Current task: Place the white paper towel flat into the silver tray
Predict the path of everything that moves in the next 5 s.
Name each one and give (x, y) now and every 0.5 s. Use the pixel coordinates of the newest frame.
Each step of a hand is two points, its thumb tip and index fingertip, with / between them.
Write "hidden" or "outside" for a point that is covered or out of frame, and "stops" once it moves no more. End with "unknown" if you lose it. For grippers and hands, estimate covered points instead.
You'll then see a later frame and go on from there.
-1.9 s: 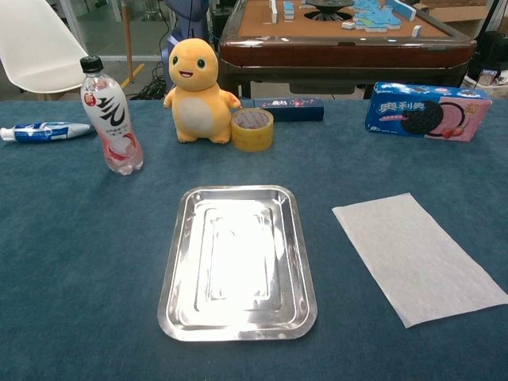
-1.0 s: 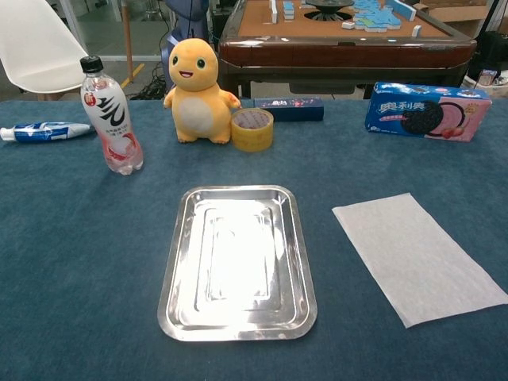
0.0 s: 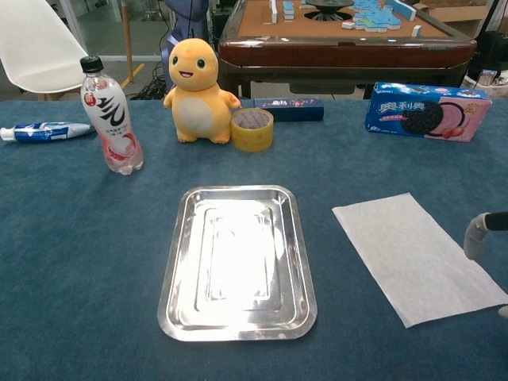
white paper towel: (418, 259) (418, 259) (418, 259) (418, 259) (418, 259) (414, 251) (413, 244) (408, 227) (390, 208) (361, 190) (305, 182)
silver five-fingered robot hand: (501, 312)/(471, 256) (482, 321)/(453, 267) (464, 326)/(437, 274) (452, 326)/(427, 274) (444, 323)/(423, 274) (437, 302)/(429, 280) (432, 286)/(433, 280) (425, 243)/(426, 237) (387, 205)/(390, 199) (347, 177)/(349, 171) (288, 171)/(289, 165)

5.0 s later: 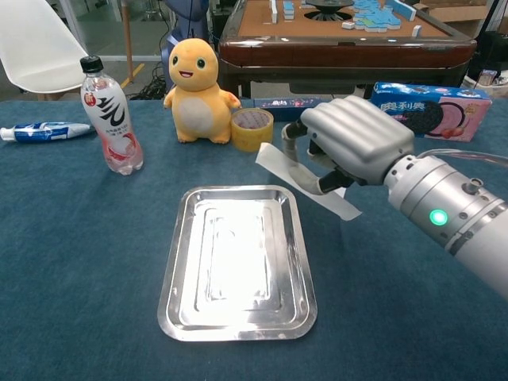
white paper towel: (308, 182) (259, 191) (239, 201) (239, 203) (245, 203) (249, 212) (250, 214) (247, 212) (244, 215) (240, 236) (237, 257)
silver five-fingered robot hand: (291, 170)/(292, 164) (247, 186)/(248, 179) (238, 203)/(239, 196) (241, 207)/(244, 200) (243, 209)/(247, 202) (242, 215)/(246, 208) (249, 212)/(253, 205) (250, 209)/(254, 202) (240, 214)/(244, 206) (234, 236)/(230, 199) (227, 271)/(211, 203)

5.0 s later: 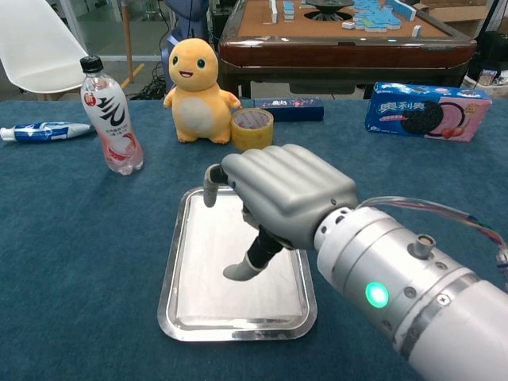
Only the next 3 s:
silver five-fingered robot hand: (226, 273)/(210, 204) (254, 269)/(235, 212) (295, 235)/(286, 200) (373, 229)/(354, 190) (429, 225)/(406, 183) outside outside

